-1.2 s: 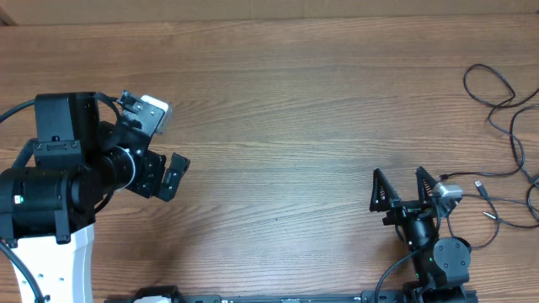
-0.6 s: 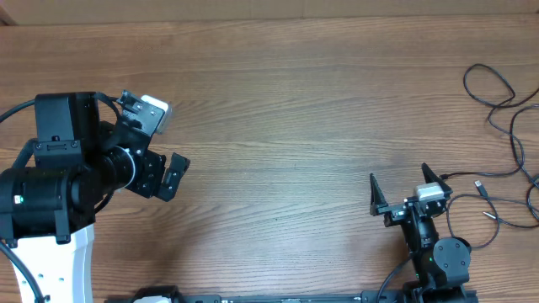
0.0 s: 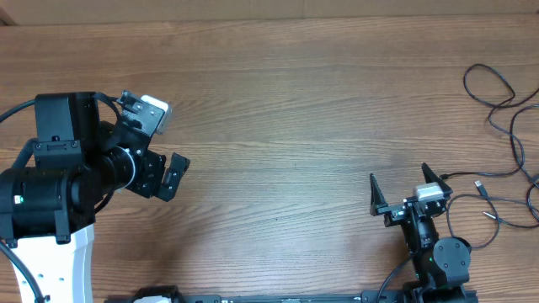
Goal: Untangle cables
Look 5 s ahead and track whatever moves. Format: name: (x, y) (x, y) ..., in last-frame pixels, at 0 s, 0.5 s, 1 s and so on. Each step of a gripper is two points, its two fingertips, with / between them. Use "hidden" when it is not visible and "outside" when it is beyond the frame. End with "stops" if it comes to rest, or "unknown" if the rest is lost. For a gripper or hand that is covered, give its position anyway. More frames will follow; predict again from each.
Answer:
robot's left gripper: (141, 141)/(189, 163) (141, 141)/(189, 163) (164, 139)/(211, 171) (160, 164)/(206, 177) (139, 181)/(180, 174) stops

